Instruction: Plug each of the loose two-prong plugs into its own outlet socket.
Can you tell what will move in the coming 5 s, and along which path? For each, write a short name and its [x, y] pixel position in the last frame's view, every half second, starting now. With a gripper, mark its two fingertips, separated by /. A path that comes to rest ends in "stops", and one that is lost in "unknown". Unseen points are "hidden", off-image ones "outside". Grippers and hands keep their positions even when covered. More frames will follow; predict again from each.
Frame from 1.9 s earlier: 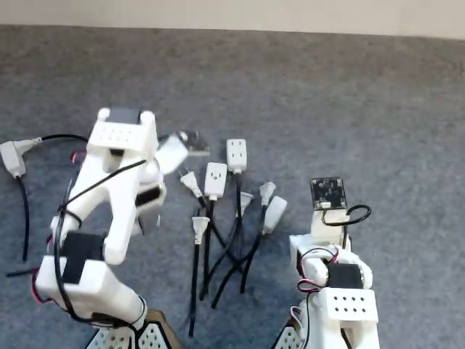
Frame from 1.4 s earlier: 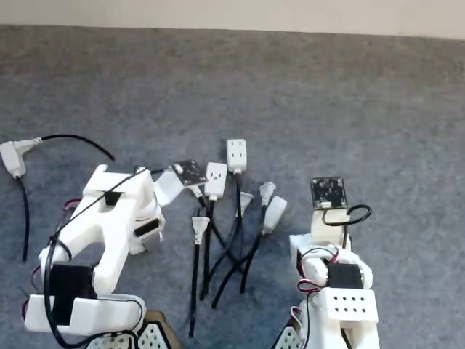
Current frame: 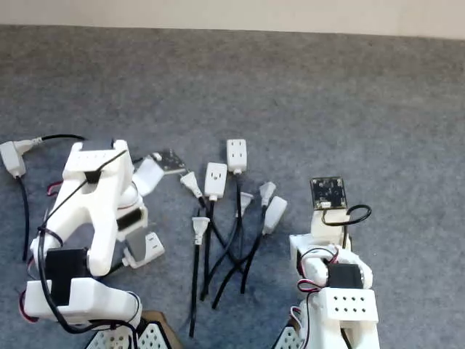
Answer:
white outlet socket with black cord: [143, 251] [142, 247] [164, 224] [166, 230] stops
white two-prong plug with black cord: [267, 192] [267, 192] [267, 192] [267, 192] [267, 192] [267, 192] hidden hidden [267, 192] [262, 194] [261, 200]
left gripper: [139, 261]/[127, 236] [137, 265]/[126, 244] [159, 239]/[150, 220] [163, 256]/[150, 227] [155, 209]/[138, 195] [132, 182]/[115, 183] [116, 174]/[100, 182] stops
right gripper: [317, 236]/[328, 236] [317, 236]/[328, 236] [317, 236]/[328, 236] [317, 236]/[328, 236] [317, 236]/[328, 236] [292, 222]/[307, 217] [260, 190]/[280, 186] [232, 204]/[253, 198] [252, 198]/[275, 195] [253, 196]/[271, 191] [252, 201]/[270, 196]

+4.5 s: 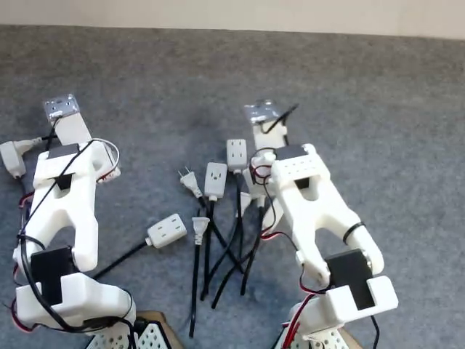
white two-prong plug with black cord: [262, 194] [261, 200] [260, 205] [259, 211] [282, 213] [306, 214] [320, 215] hidden hidden hidden hidden
right gripper: [253, 196]/[271, 191] [252, 201]/[270, 196] [251, 206]/[268, 201] [251, 212]/[267, 207] [274, 211]/[291, 208] [298, 210]/[315, 210] [311, 212]/[328, 213] [309, 218]/[325, 219] [306, 224]/[322, 225] stops

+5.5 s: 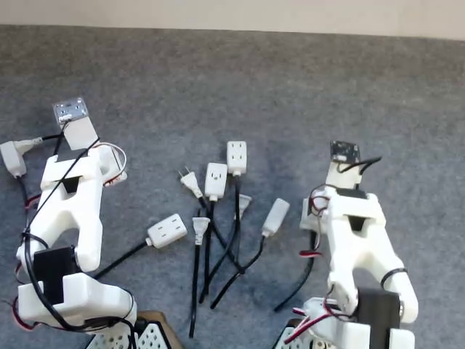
white two-prong plug with black cord: hidden [305, 220] [234, 193] [213, 221] [204, 233] [205, 224] [210, 202] [214, 208] [214, 218] stops
left gripper: [121, 180]/[105, 185] [122, 182]/[105, 188] [140, 172]/[113, 161] [164, 190]/[140, 178] [190, 215]/[169, 203] [202, 208]/[178, 203] [212, 228]/[190, 215] [196, 215]/[169, 207] [200, 211]/[172, 205] [196, 213]/[169, 205] [153, 197]/[120, 193]
right gripper: [309, 218]/[325, 221] [299, 214]/[315, 217] [230, 201]/[243, 190] [211, 228]/[223, 216] [202, 240]/[213, 229] [203, 231]/[215, 220] [207, 210]/[219, 199] [211, 216]/[223, 204] [210, 225]/[222, 214] [210, 229]/[221, 218] [206, 224]/[216, 211]

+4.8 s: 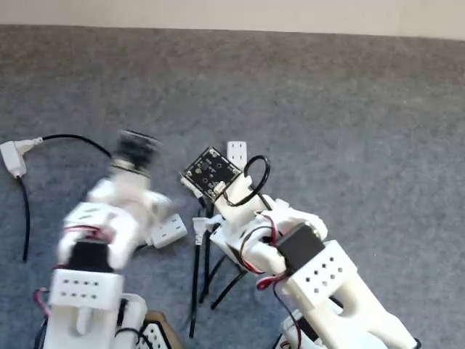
white two-prong plug with black cord: [214, 222] hidden hidden hidden hidden hidden hidden [177, 221] [178, 222] stops
left gripper: [178, 202]/[149, 196] [115, 189]/[78, 187] [66, 189]/[26, 189] [50, 192]/[10, 193] [49, 191]/[10, 193] [49, 192]/[10, 193] [49, 192]/[10, 194] [48, 194]/[9, 194] [49, 194]/[9, 195] [50, 196]/[10, 195] [50, 198]/[9, 197]
right gripper: [210, 229]/[222, 217] [201, 216]/[208, 201] [192, 212]/[192, 196] [184, 216]/[180, 200] [178, 223]/[174, 207] [175, 228]/[171, 212] [177, 229]/[172, 212] [181, 226]/[177, 206] [190, 210]/[188, 188] [199, 206]/[199, 183] [195, 232]/[195, 210]

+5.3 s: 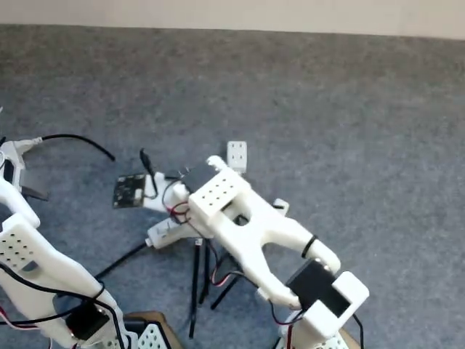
white two-prong plug with black cord: [179, 224] hidden hidden hidden hidden hidden [181, 175] [202, 210] [201, 218] [199, 221] [197, 217]
white outlet socket with black cord: [275, 217] [275, 217] [275, 217] [275, 217] [275, 217] [275, 217] hidden [281, 221] [286, 224] [289, 227] hidden
left gripper: [48, 199]/[7, 198] [48, 199]/[7, 198] [48, 199]/[7, 198] [48, 199]/[7, 198] [48, 199]/[7, 198] [46, 186]/[6, 186] [72, 169]/[32, 169] [127, 182]/[88, 178] [164, 200]/[126, 197] [193, 218]/[157, 214] [192, 224]/[158, 216]
right gripper: [186, 235]/[185, 212] [182, 238]/[180, 216] [181, 238]/[179, 217] [178, 234]/[177, 217] [180, 224]/[180, 207] [175, 194]/[180, 179] [179, 184]/[189, 171] [201, 218]/[212, 206] [200, 226]/[211, 214] [198, 229]/[209, 217] [196, 225]/[207, 213]

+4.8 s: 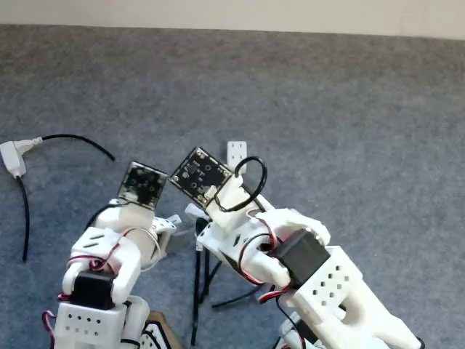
white two-prong plug with black cord: [195, 213] [201, 222] [211, 212] [205, 221] [204, 223] hidden hidden hidden hidden hidden hidden
left gripper: [194, 229]/[160, 220] [190, 216]/[154, 212] [187, 212]/[151, 209] [195, 213]/[159, 211] [198, 217]/[165, 215] [169, 193]/[132, 191] [86, 167]/[54, 170] [22, 159]/[0, 166] outside outside outside
right gripper: [195, 222]/[206, 209] [199, 230]/[210, 217] [210, 220]/[221, 208] [203, 229]/[214, 216] [201, 231]/[212, 218] [201, 217]/[212, 205] [186, 205]/[199, 195] [170, 206]/[184, 197] [166, 215]/[180, 206] [165, 221]/[178, 212] [166, 224]/[180, 216]

